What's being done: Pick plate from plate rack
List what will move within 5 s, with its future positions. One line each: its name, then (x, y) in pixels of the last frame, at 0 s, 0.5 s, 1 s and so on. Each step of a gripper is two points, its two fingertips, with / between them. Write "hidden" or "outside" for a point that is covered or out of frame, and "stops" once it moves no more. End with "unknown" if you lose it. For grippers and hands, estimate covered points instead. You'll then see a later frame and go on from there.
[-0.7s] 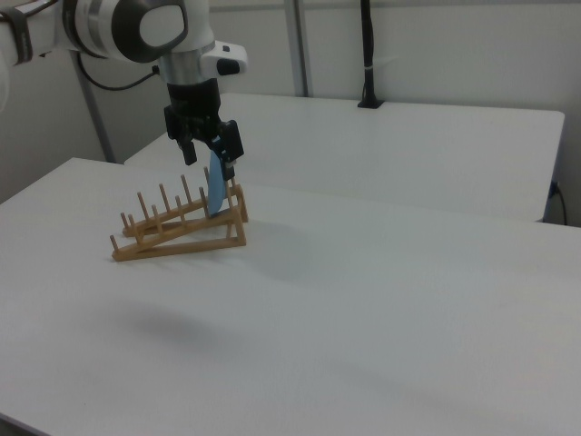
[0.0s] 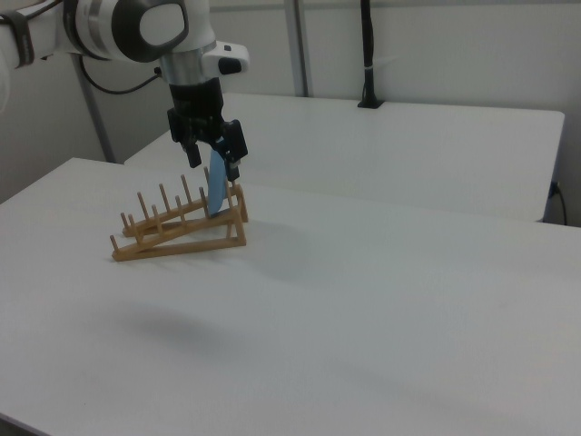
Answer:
blue plate: (218, 171) (218, 171) (218, 171) (218, 171) (218, 171) (218, 171) (218, 171) (218, 171) (218, 160) (217, 143) (217, 125)
gripper: (234, 179)/(199, 167) (234, 180)/(199, 168) (234, 177)/(199, 166) (230, 141)/(196, 139) (224, 105)/(191, 110) (219, 121)/(195, 134) (230, 137)/(212, 148) (220, 141)/(210, 146) (218, 142)/(214, 144) (220, 132)/(217, 133) (221, 100)/(218, 101)

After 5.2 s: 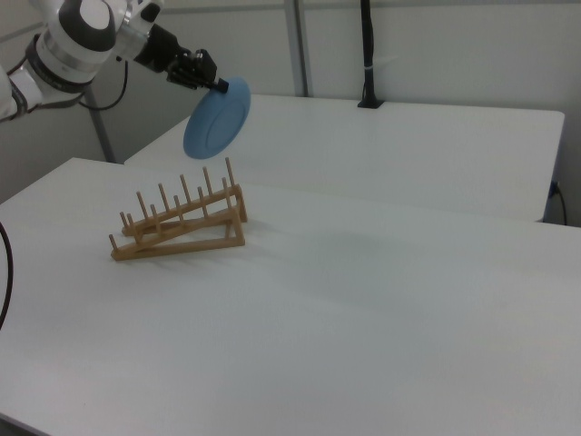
blue plate: (217, 118) (214, 107) (236, 135) (252, 173) (259, 216) (270, 253) (278, 273) (283, 281) (285, 284) stops
gripper: (226, 89)/(223, 90) (233, 87)/(231, 87) (265, 111)/(263, 110) (294, 172)/(291, 171) (303, 209)/(300, 208) (312, 253)/(309, 251) (327, 280)/(324, 279) (332, 291)/(320, 285) (344, 294)/(308, 277) (307, 244)/(269, 229) (234, 197)/(197, 188)

